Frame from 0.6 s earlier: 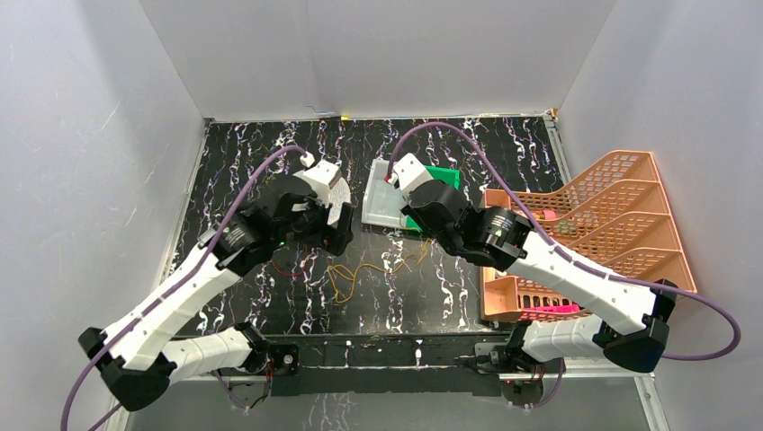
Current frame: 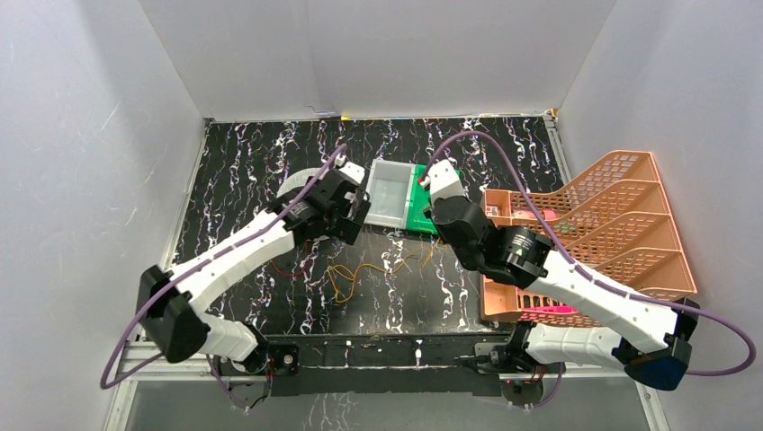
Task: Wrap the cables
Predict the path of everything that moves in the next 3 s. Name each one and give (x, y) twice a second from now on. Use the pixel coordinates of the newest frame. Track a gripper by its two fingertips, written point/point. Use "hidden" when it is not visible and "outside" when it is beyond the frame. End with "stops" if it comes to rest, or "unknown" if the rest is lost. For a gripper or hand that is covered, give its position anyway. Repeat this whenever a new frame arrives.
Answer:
white perforated spool: (311, 195) (311, 195) (309, 194) (309, 199) (315, 214) (321, 230) (327, 244)
thin red cable: (292, 262) (292, 262) (292, 262) (296, 260) (305, 256) (315, 252) (323, 248)
robot's left gripper: (313, 214)/(348, 230) (314, 209)/(341, 229) (316, 207)/(331, 222) (308, 201)/(309, 202) (308, 197)/(310, 198) (312, 215)/(314, 215) (311, 234)/(312, 234)
robot's right gripper: (445, 208)/(445, 208) (443, 220)/(443, 220) (436, 222)/(436, 222) (434, 226)/(434, 226) (431, 226)/(431, 226) (421, 223)/(421, 223) (416, 222)/(416, 222)

